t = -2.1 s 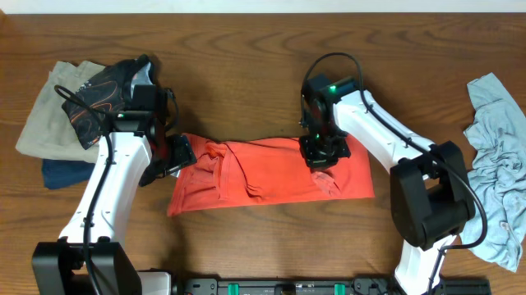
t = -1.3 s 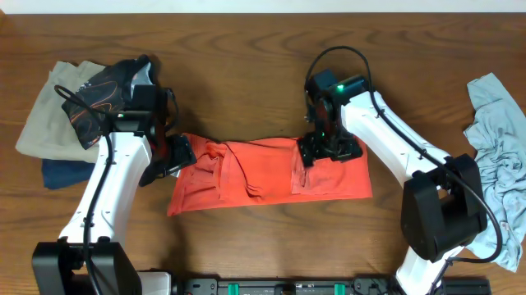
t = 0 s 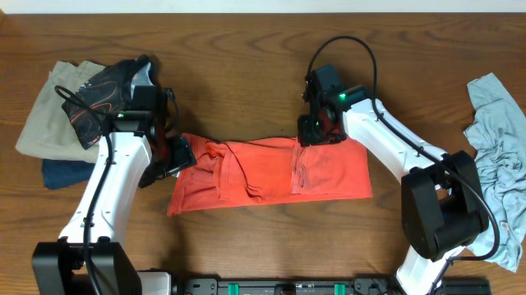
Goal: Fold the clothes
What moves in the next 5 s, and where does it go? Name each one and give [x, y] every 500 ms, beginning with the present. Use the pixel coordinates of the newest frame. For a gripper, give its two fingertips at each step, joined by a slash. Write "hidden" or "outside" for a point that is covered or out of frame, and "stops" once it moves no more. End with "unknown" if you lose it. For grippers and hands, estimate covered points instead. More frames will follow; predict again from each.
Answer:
red t-shirt: [274, 171] [274, 171] [274, 171] [273, 172] [273, 172] [273, 172] [273, 172] [270, 173] [276, 172] [281, 170] [285, 169]
robot's left gripper: [156, 177]/[188, 164] [156, 177]/[188, 164] [156, 178]/[188, 164] [156, 178]/[188, 164] [155, 177]/[189, 164] [169, 178]/[204, 170] [193, 180]/[207, 176] [188, 178]/[190, 178] [194, 152]/[195, 151] [290, 156]/[292, 156] [304, 159]/[319, 160]
robot's right gripper: [299, 140]/[317, 139] [290, 167]/[310, 164] [304, 186]/[305, 186] [302, 188]/[304, 187] [298, 199]/[313, 195] [318, 176]/[335, 174] [324, 174]/[341, 172] [358, 165]/[377, 165] [377, 161]/[397, 163] stops

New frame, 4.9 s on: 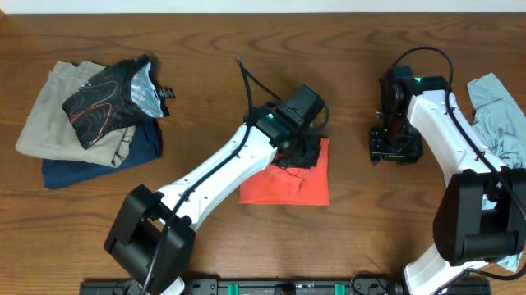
red t-shirt: [284, 169] [285, 168] [286, 168] [286, 168] [286, 168] [286, 168] [288, 169] [290, 169] [291, 169] [290, 169] [166, 104]
robot's left gripper: [303, 159]/[312, 159] [293, 152]/[312, 155] [184, 127]/[206, 117] [178, 131]/[200, 120] [178, 134]/[200, 123] [178, 136]/[202, 124] [202, 141]/[231, 136] [229, 149]/[258, 148] [247, 158]/[273, 157] [257, 161]/[259, 161] [131, 73]/[134, 73]
robot's right gripper: [375, 163]/[395, 164] [355, 158]/[375, 159] [294, 150]/[309, 145] [304, 192]/[326, 182] [367, 187]/[373, 186] [318, 175]/[330, 173] [337, 201]/[339, 201] [341, 197]/[356, 197] [342, 197]/[357, 197] [355, 190]/[372, 191] [376, 168]/[397, 171]

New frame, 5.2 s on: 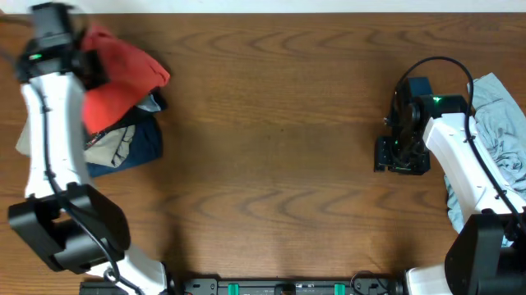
red t-shirt: [117, 78] [104, 86] [94, 94] stops
robot's left gripper: [74, 82]/[78, 80] [33, 113]/[69, 88] [150, 89]/[189, 81] [172, 126]/[213, 130] [142, 145]/[193, 152] [135, 165]/[188, 175] stops
robot's right gripper: [376, 169]/[397, 171] [374, 168]/[399, 171] [351, 151]/[388, 157] [353, 156]/[392, 159] [375, 149]/[419, 151] [380, 164]/[425, 168] [380, 164]/[425, 168] [380, 171]/[425, 175] [386, 162]/[432, 164] [388, 158]/[434, 159] [393, 160]/[438, 163]

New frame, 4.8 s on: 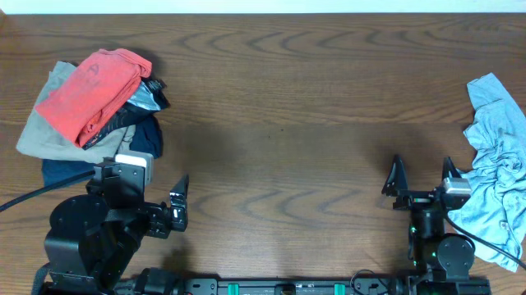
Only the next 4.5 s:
robot's left gripper: [136, 166]/[188, 175] [136, 166]/[188, 175] [136, 166]/[188, 175] [135, 167]/[188, 177] [128, 191]/[179, 194] [140, 165]/[186, 166] stops
robot's right gripper: [398, 155]/[443, 158] [388, 163]/[432, 165] stops

